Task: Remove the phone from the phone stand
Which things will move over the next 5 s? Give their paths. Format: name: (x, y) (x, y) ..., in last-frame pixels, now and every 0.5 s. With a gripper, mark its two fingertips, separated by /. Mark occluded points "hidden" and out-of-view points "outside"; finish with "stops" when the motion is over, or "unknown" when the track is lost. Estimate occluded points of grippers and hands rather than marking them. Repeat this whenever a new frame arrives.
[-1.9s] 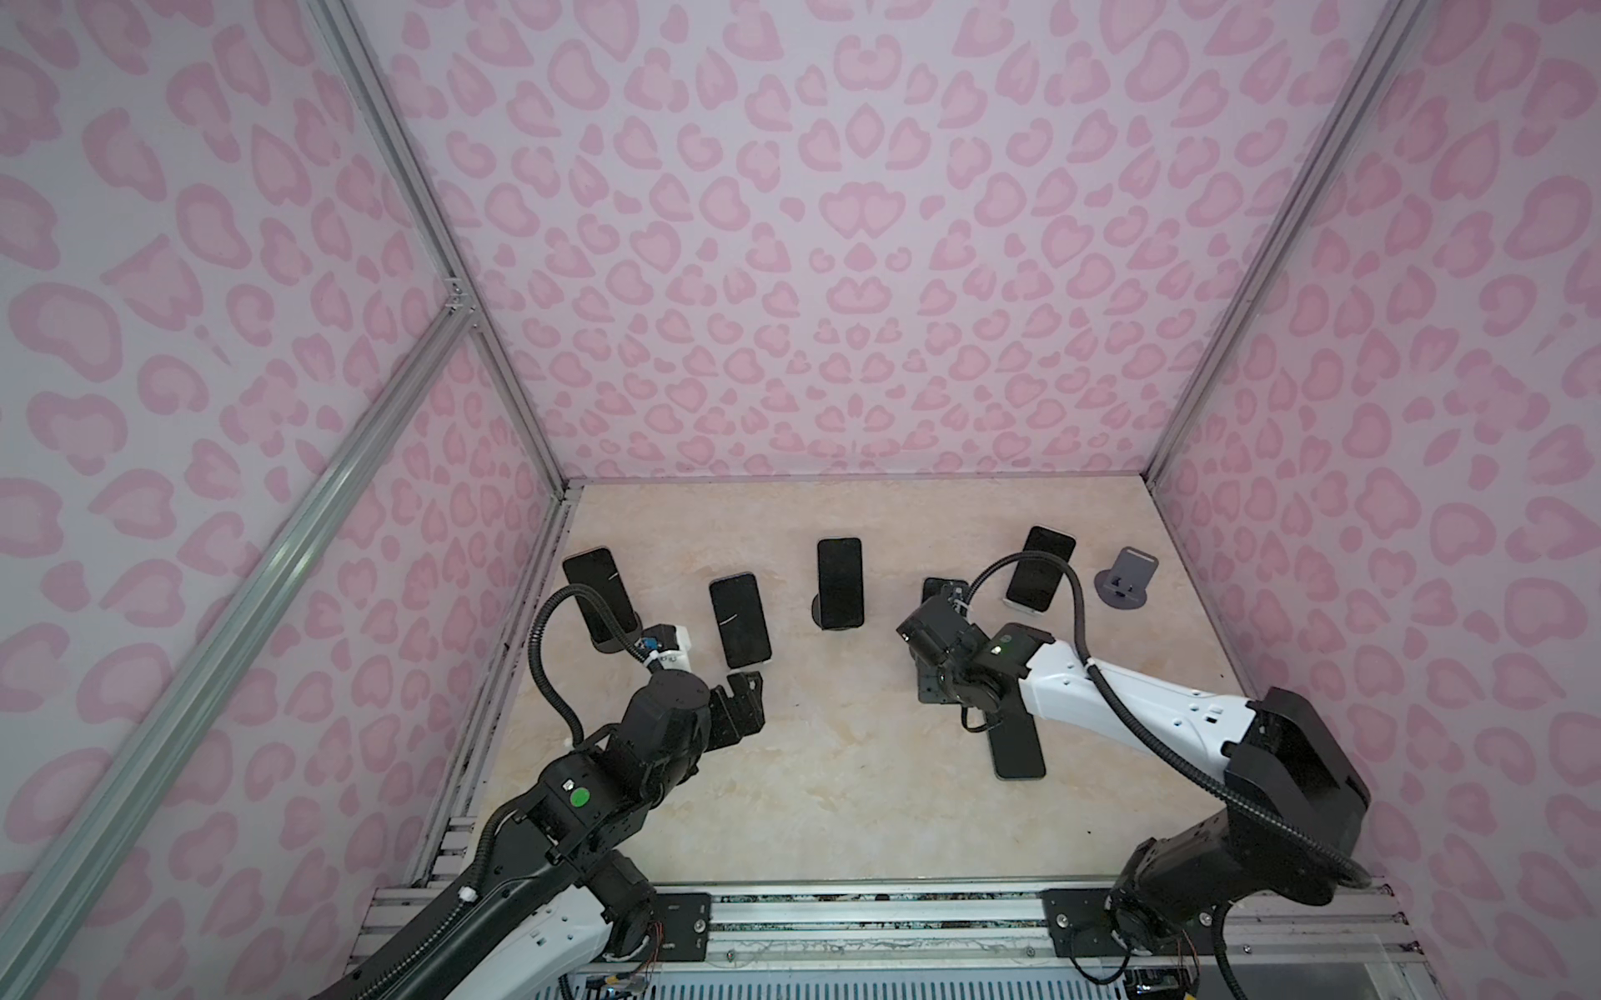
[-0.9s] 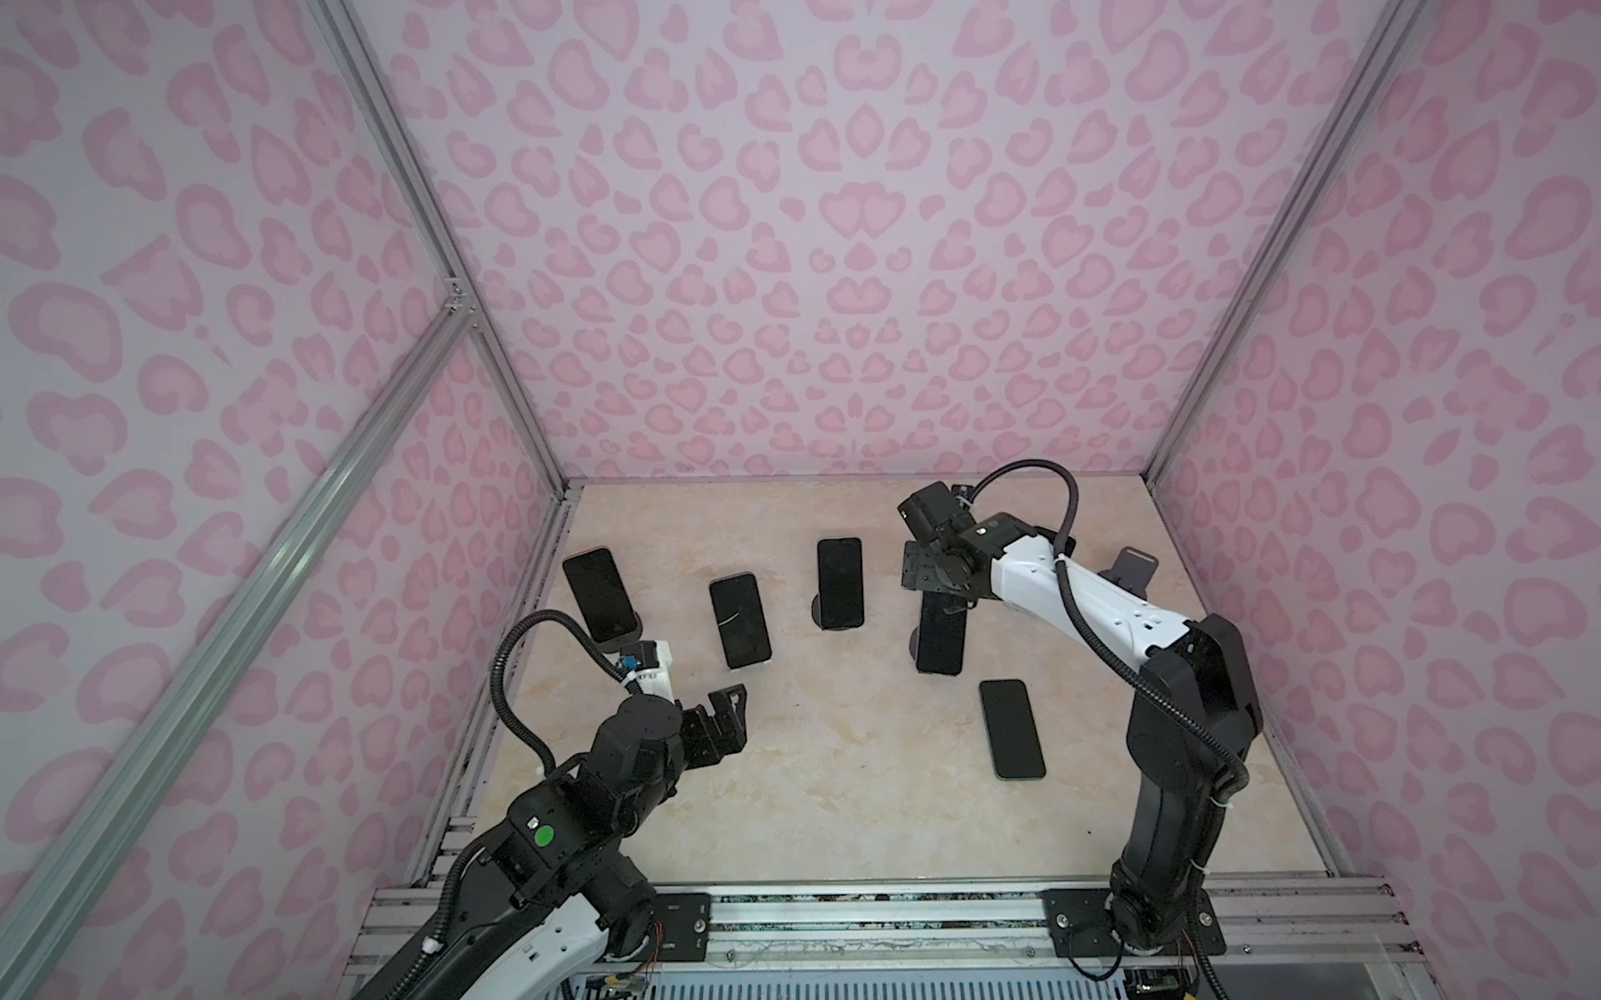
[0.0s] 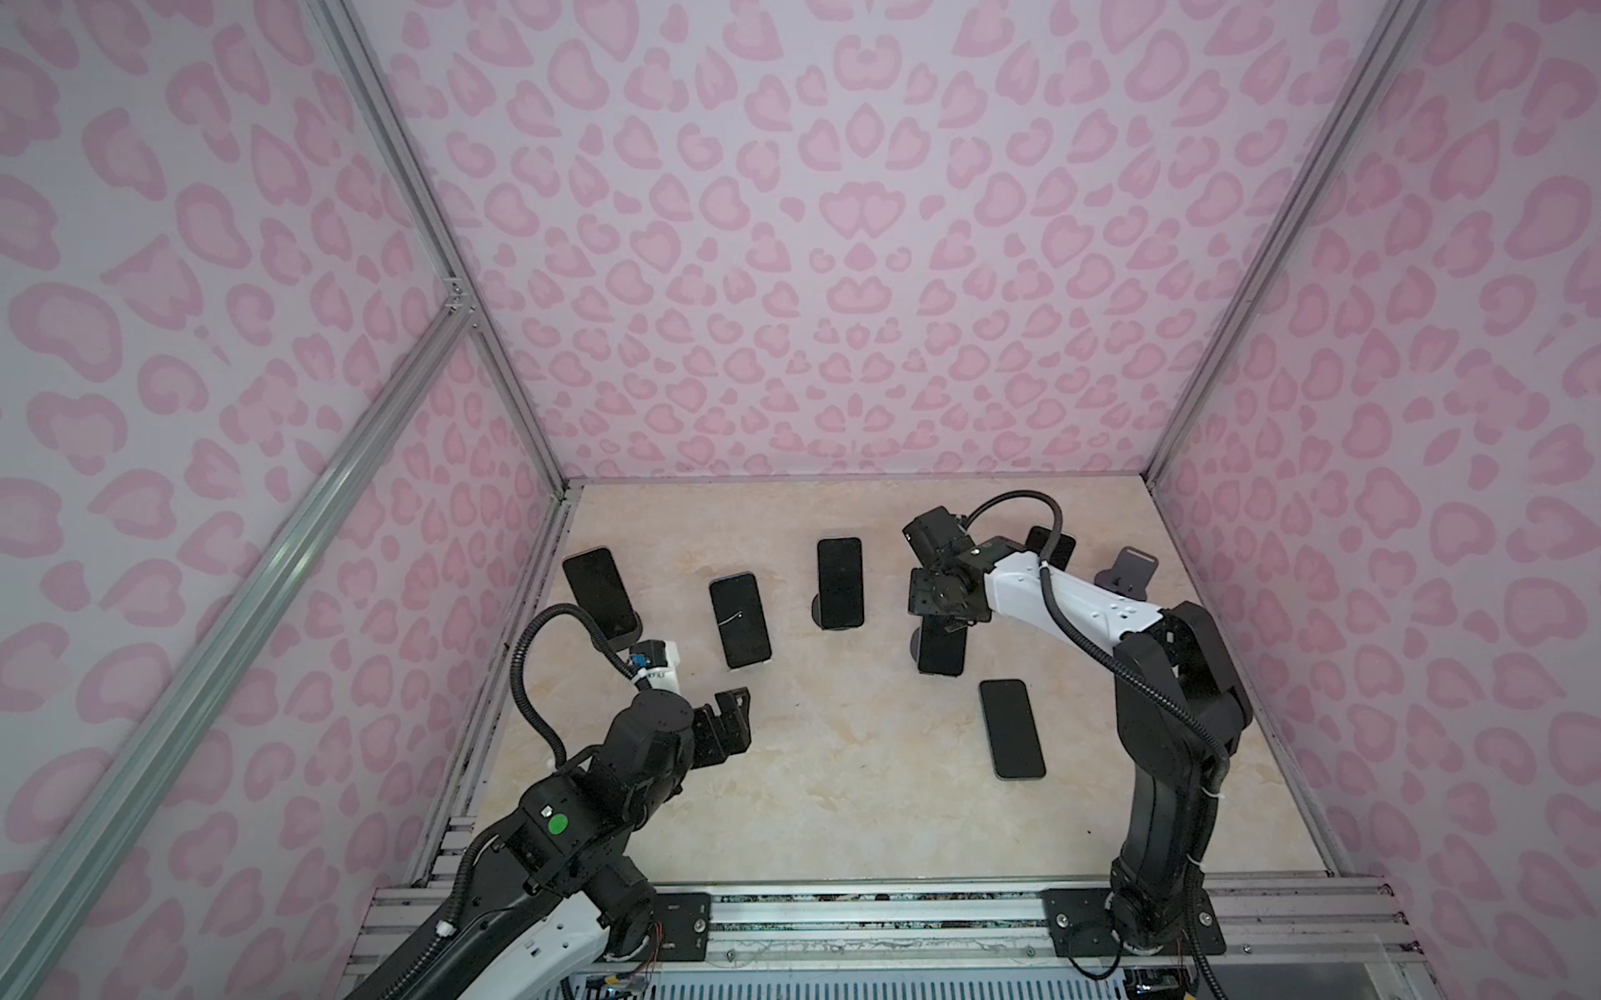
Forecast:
black smartphone: (943, 627) (950, 619) (958, 672) (948, 745) (939, 752) (951, 757) (952, 751) stops
robot's left gripper: (685, 706)/(747, 693) (687, 702)/(749, 689) (697, 717)/(756, 700) (722, 749)/(775, 725) (724, 752)/(774, 728) (721, 753)/(772, 728) (734, 740)/(787, 715) (731, 734)/(785, 708) (723, 736)/(776, 707) (725, 729)/(778, 700) (721, 711)/(774, 683)
robot's right gripper: (922, 598)/(967, 602) (926, 587)/(971, 591) (931, 636)/(980, 635) (915, 719)/(965, 713) (896, 722)/(944, 717) (927, 726)/(974, 725) (918, 720)/(963, 719) (917, 715)/(965, 713) (913, 709)/(965, 708) (922, 718)/(978, 715) (949, 664)/(1017, 669)

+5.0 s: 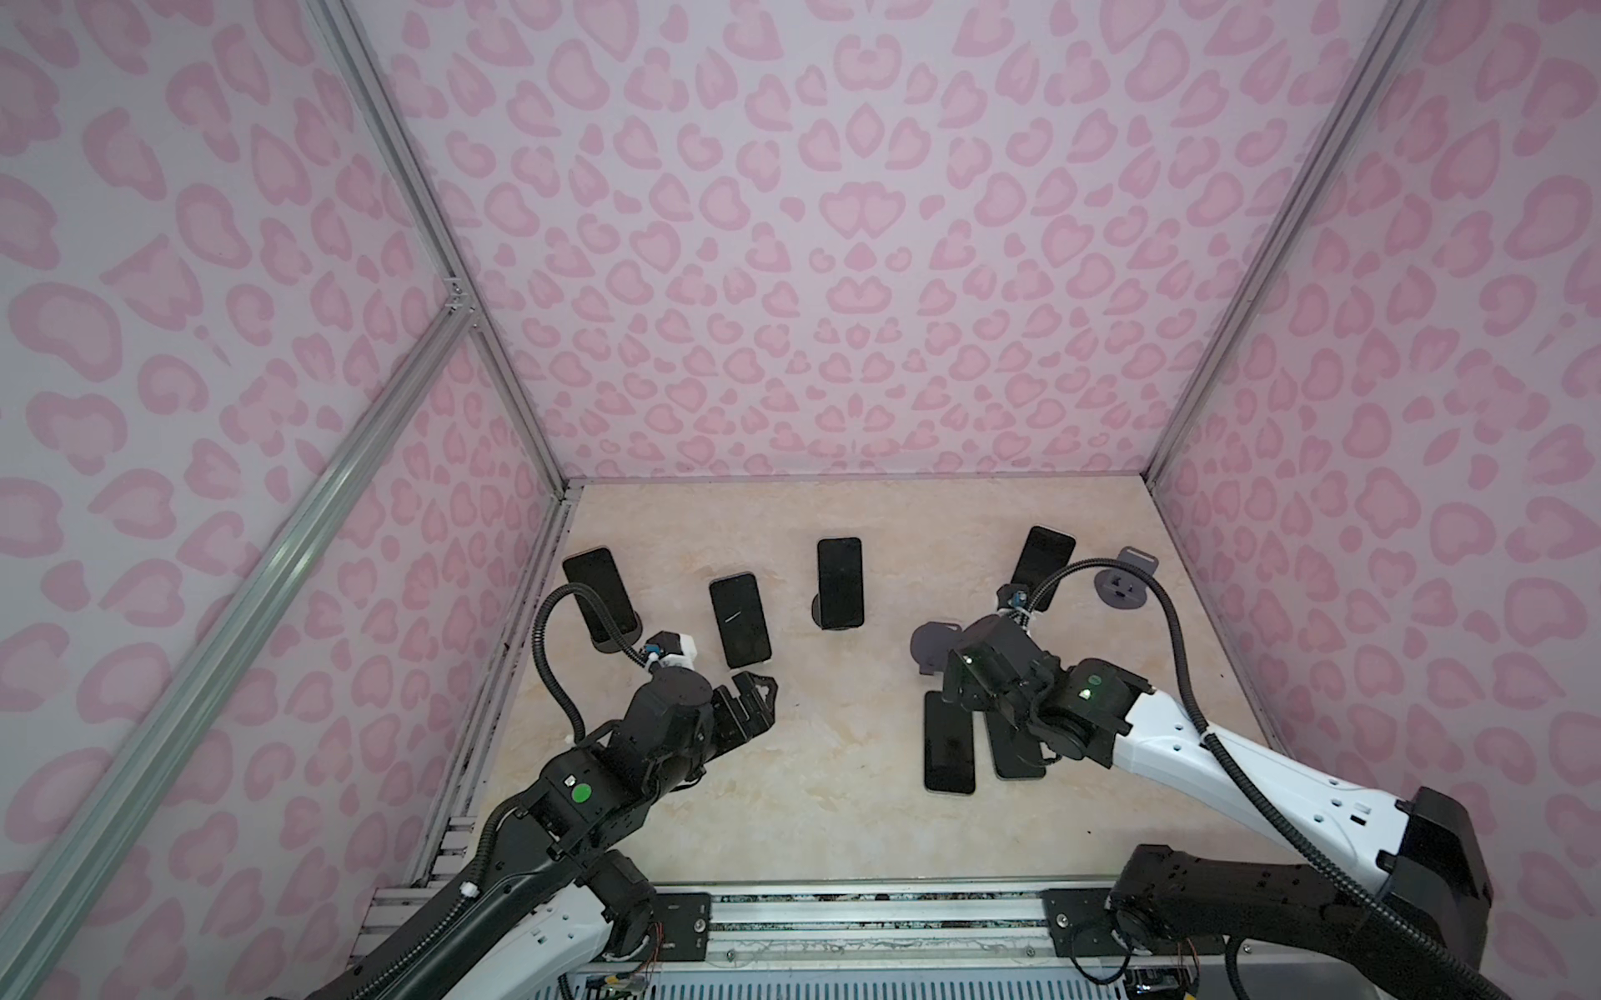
grey round-base phone stand: (936, 647) (938, 647) (943, 646) (985, 630) (1154, 660) (1169, 655) (1173, 650) hidden (1173, 650) stops
robot's left gripper: (721, 711)/(774, 683) (709, 717)/(764, 692) (713, 707)/(771, 688) (719, 695)/(779, 680) (734, 684)/(793, 671) (726, 685)/(785, 670) (731, 660)/(790, 644) (710, 688)/(766, 663) (698, 718)/(749, 688) (698, 709)/(755, 686) (704, 702)/(763, 685)
robot's right gripper: (949, 664)/(1017, 669) (923, 619)/(987, 623) (925, 643)/(962, 646) (975, 621)/(1011, 628) (1153, 649)/(1188, 672) (1160, 642)/(1190, 665) (1160, 611)/(1211, 649) (1073, 603)/(1129, 631) (1061, 583)/(1118, 612) (1048, 512)/(1109, 541) (1028, 511)/(1088, 533)

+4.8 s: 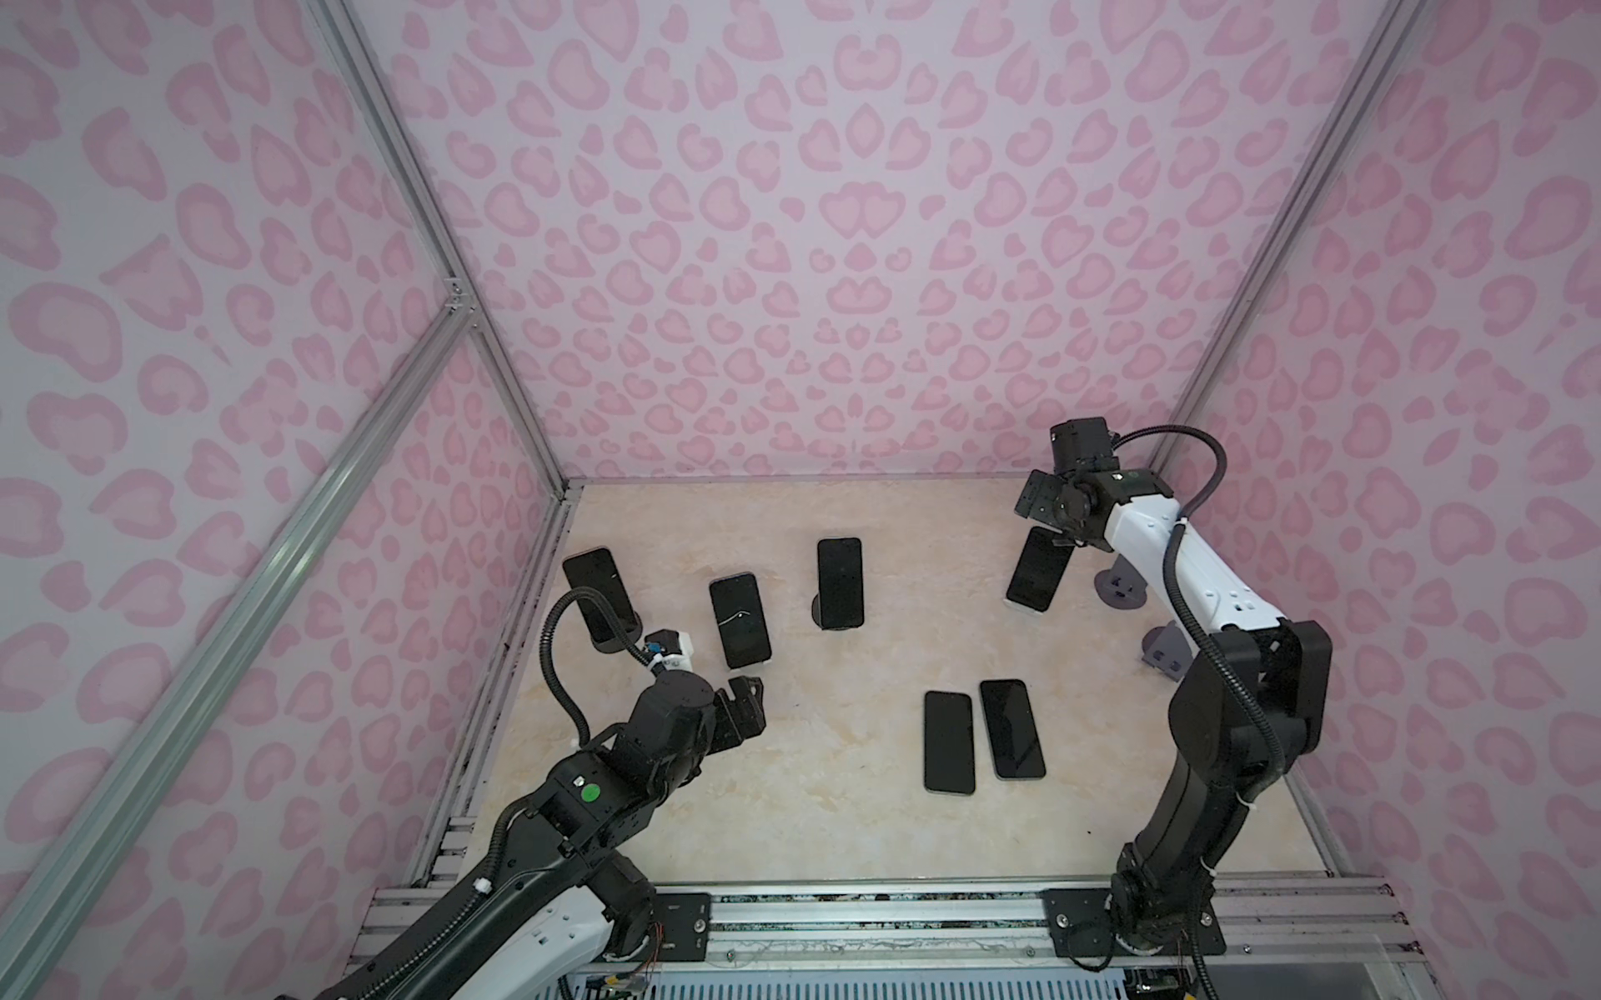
black smartphone: (1041, 567) (1041, 567) (1041, 567) (1041, 567) (1042, 565) (1043, 558) (1036, 565) (1023, 580) (983, 618) (947, 653) (912, 689)
robot's left gripper: (701, 702)/(760, 683) (708, 700)/(768, 684) (710, 700)/(770, 684) (710, 698)/(770, 682) (711, 696)/(771, 681) (708, 694)/(767, 677) (697, 694)/(757, 678) (681, 702)/(739, 685) (670, 713)/(727, 695) (666, 722)/(722, 703) (665, 729)/(719, 711)
robot's right gripper: (1033, 501)/(1094, 525) (1021, 521)/(1081, 542) (1027, 527)/(1078, 544) (1029, 531)/(1073, 546) (1031, 530)/(1074, 545) (1032, 523)/(1076, 537) (1021, 533)/(1067, 546) (1005, 554)/(1054, 564) (963, 599)/(1013, 605) (897, 646)/(947, 647) (866, 688)/(914, 688)

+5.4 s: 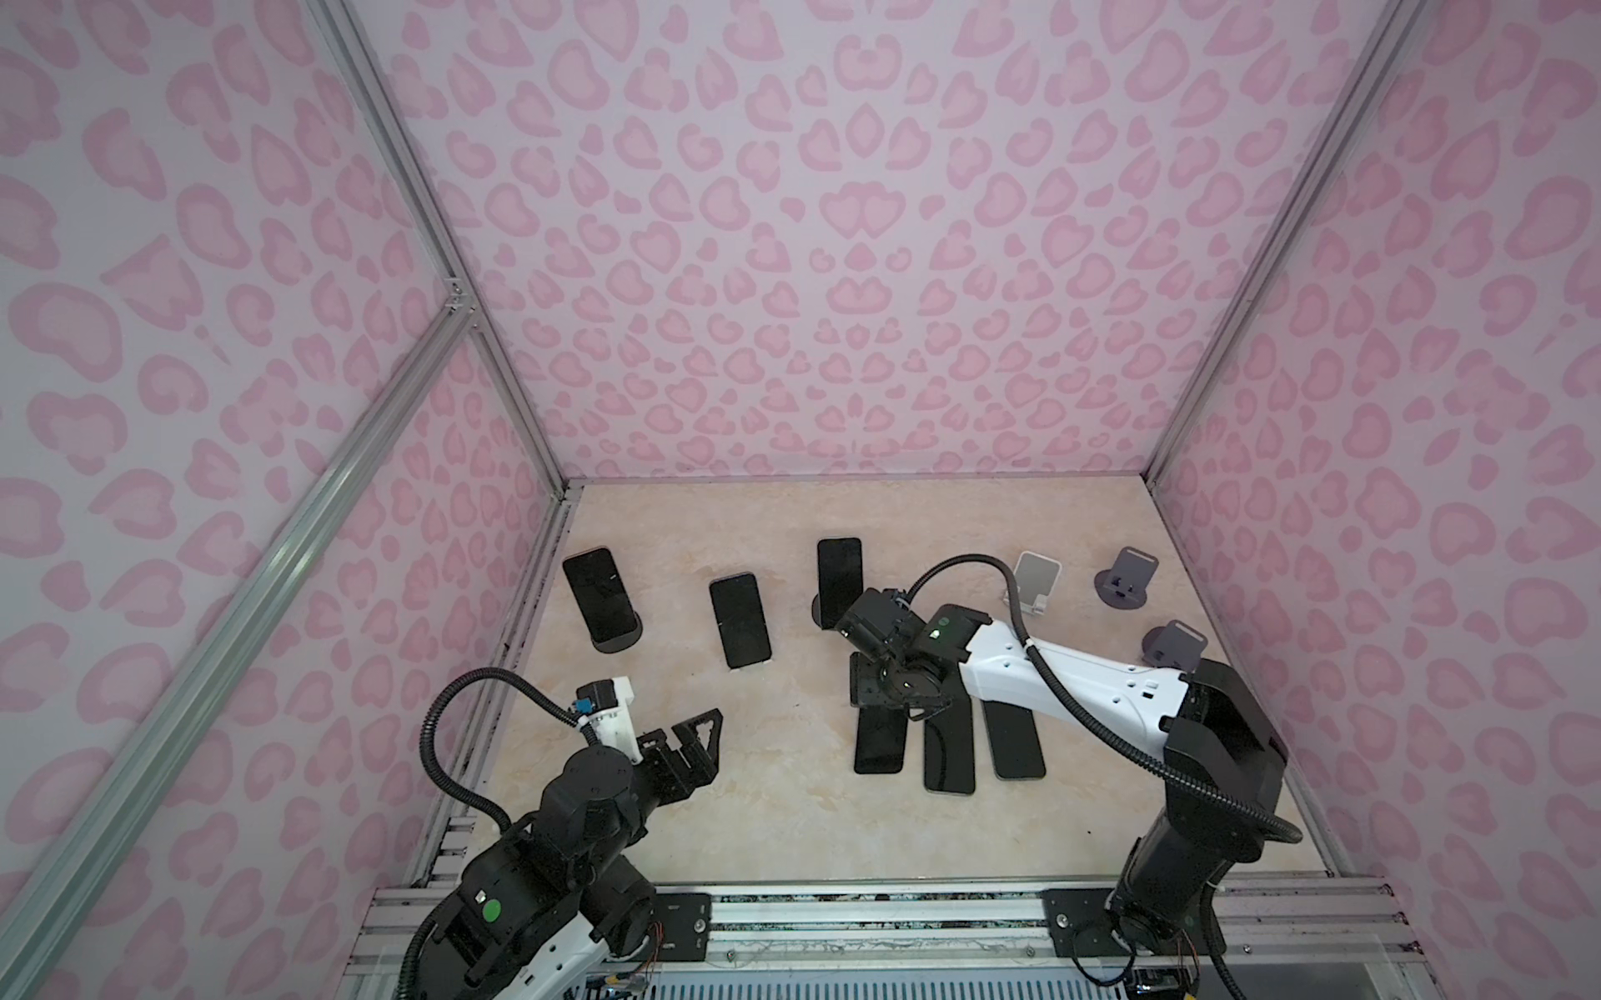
black smartphone: (883, 717) (883, 729) (883, 743) stops
robot's left gripper: (666, 731)/(719, 714) (665, 729)/(718, 711) (664, 729)/(718, 711) (668, 734)/(722, 714) (667, 736)/(722, 712) (652, 733)/(706, 704) (653, 720)/(709, 685) (671, 738)/(720, 700) (677, 738)/(725, 695) (667, 739)/(708, 690) (637, 711)/(683, 662)
robot's right gripper: (857, 688)/(904, 688) (855, 685)/(901, 686) (857, 698)/(902, 700) (862, 707)/(908, 709) (860, 708)/(908, 710) (852, 708)/(904, 707) (861, 674)/(919, 667) (902, 683)/(961, 676) (892, 677)/(956, 666) (897, 663)/(960, 651) (901, 637)/(961, 630)

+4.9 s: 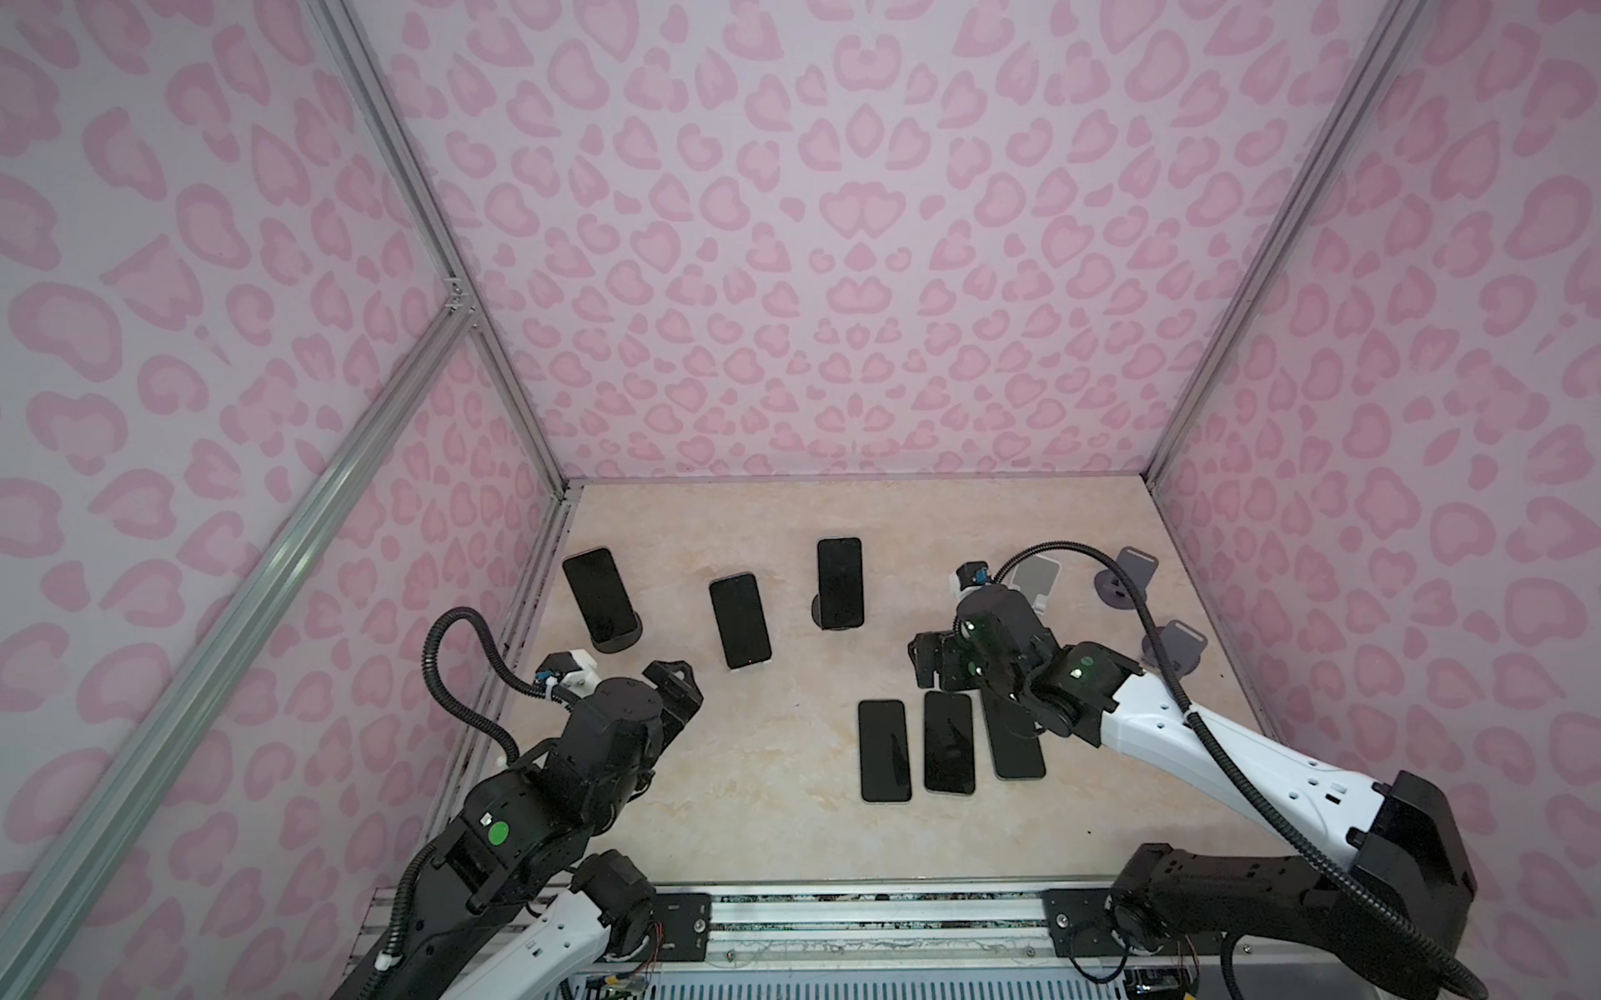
robot's left gripper: (645, 715)/(688, 666) (629, 707)/(683, 661) (615, 739)/(660, 703) (655, 741)/(710, 712) (650, 749)/(698, 719) (659, 754)/(708, 721) (658, 754)/(704, 720) (656, 753)/(703, 719) (653, 753)/(699, 720) stops
robot's right gripper: (909, 649)/(970, 642) (872, 595)/(927, 591) (804, 545)/(866, 541) (806, 517)/(871, 514) (805, 513)/(868, 508) (805, 528)/(865, 523) (808, 533)/(867, 530) stops

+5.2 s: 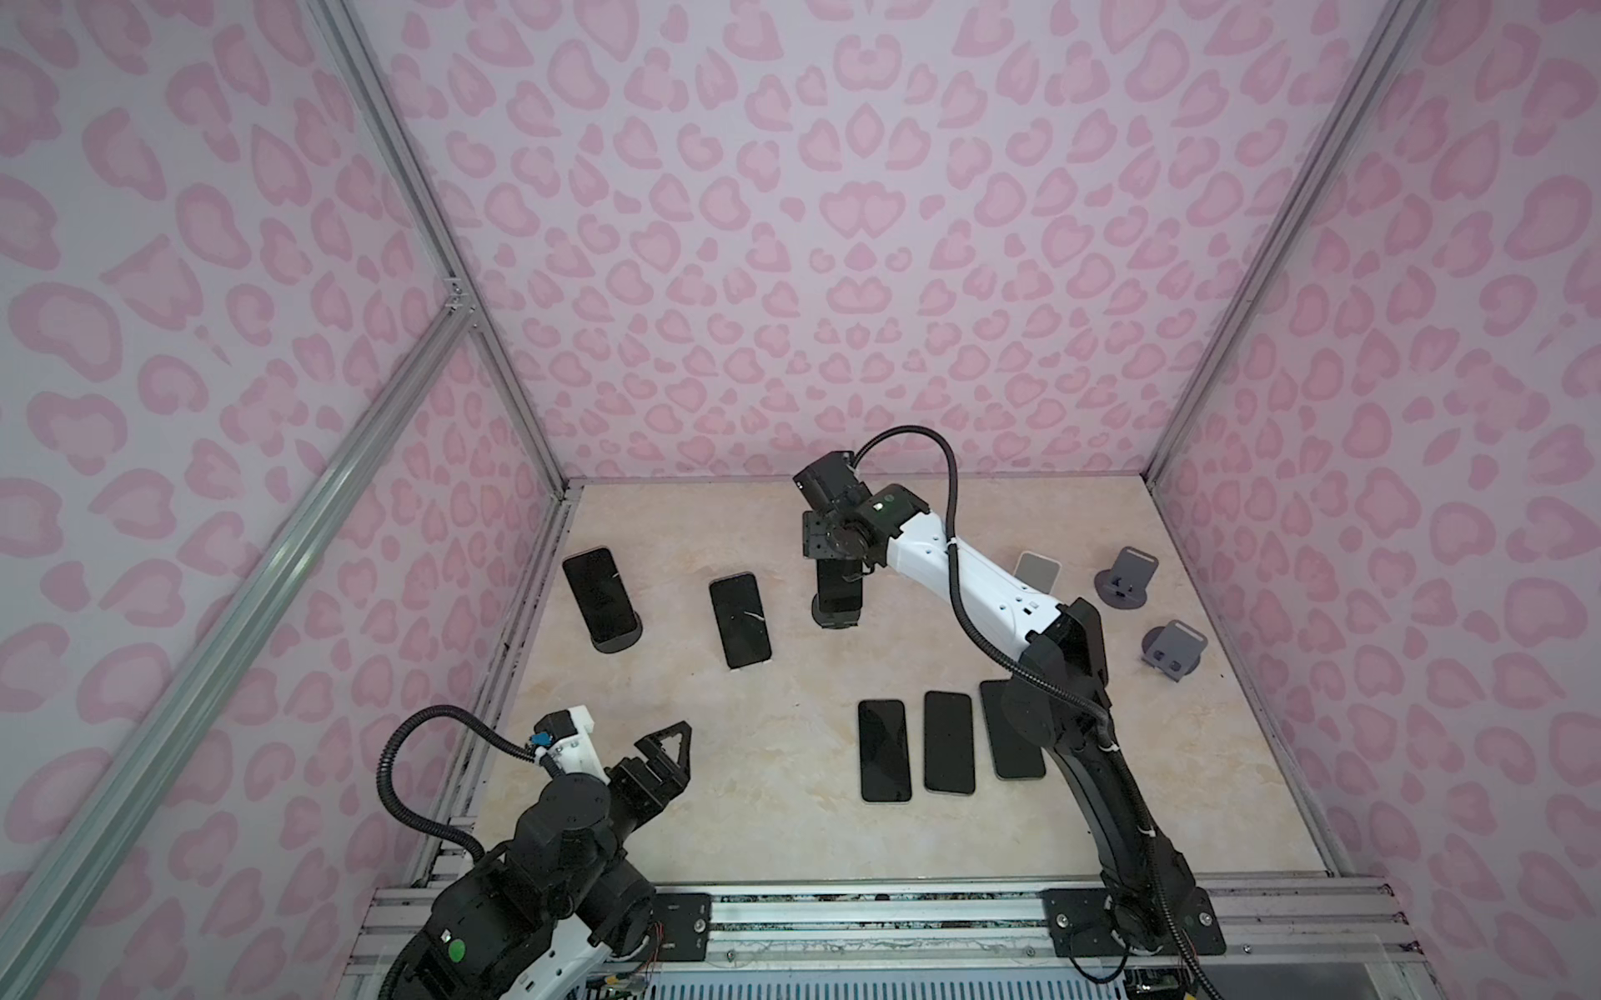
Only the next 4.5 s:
black smartphone: (841, 565) (841, 558) (836, 562) (836, 586) (834, 623) (831, 667) (825, 714) (823, 741) (828, 756) (828, 757)
robot's right gripper: (813, 535)/(857, 534) (812, 528)/(859, 525) (809, 535)/(857, 529) (806, 560)/(856, 551) (794, 587)/(845, 576) (802, 646)/(853, 638) (795, 689)/(845, 685) (792, 702)/(840, 701) stops

